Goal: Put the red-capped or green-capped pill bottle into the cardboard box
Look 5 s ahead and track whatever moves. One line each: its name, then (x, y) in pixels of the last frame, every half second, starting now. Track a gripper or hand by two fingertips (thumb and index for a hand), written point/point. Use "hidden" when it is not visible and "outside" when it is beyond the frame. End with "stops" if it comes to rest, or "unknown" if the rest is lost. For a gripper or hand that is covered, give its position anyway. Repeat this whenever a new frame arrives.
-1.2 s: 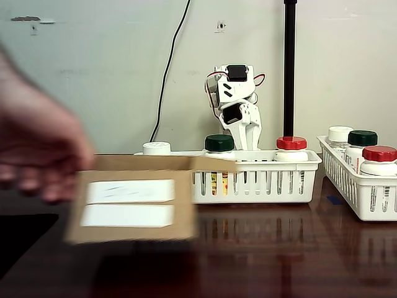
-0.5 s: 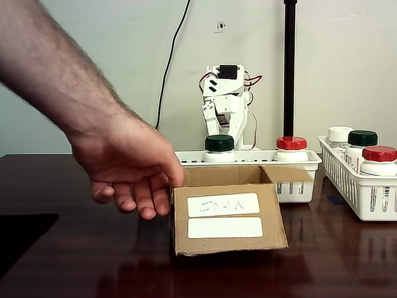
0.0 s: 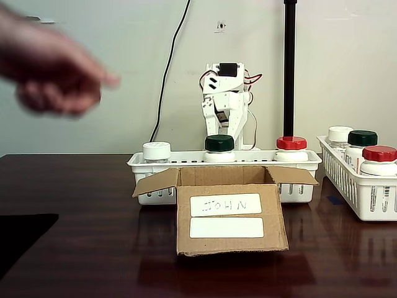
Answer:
green-capped pill bottle: (361, 161) (361, 161) (361, 161) (361, 161) (369, 130) (340, 124) (282, 148) (225, 173) (202, 183) stops
red-capped pill bottle: (290, 166) (290, 166) (290, 166) (290, 166) (290, 166) (291, 166) (293, 166) (295, 166) (292, 153) (285, 133) (272, 130)
white robot gripper: (222, 148)/(230, 148) (233, 120)/(254, 120) (244, 93)/(277, 92) (264, 118)/(296, 117) (268, 135)/(300, 133) (271, 143)/(303, 141) (277, 147)/(307, 144) (282, 151)/(312, 147) (281, 138)/(309, 135) (275, 116)/(302, 112) (260, 112)/(291, 111)
human hand: (118, 81)/(94, 99) (253, 109)/(245, 115) (388, 137)/(396, 130) (380, 154)/(376, 138) (375, 123)/(360, 97) (335, 110)/(327, 84) (265, 122)/(274, 99) (195, 133)/(220, 113) outside outside outside

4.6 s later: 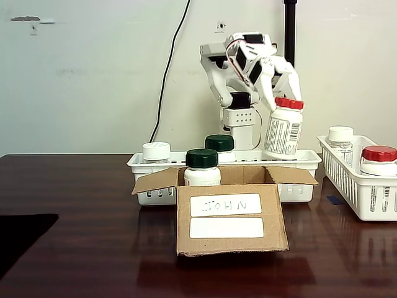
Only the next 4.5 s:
red-capped pill bottle: (284, 129) (269, 130) (254, 131) (249, 165) (233, 188) (245, 189) (243, 189) (243, 189) hidden hidden
white robot gripper: (274, 111)/(300, 108) (257, 113)/(289, 112) (241, 114)/(278, 115) (234, 147)/(272, 150) (226, 146)/(273, 151) (242, 109)/(269, 110) (235, 108)/(242, 109) (233, 131)/(241, 132) (236, 142)/(245, 143) (238, 154)/(249, 154)

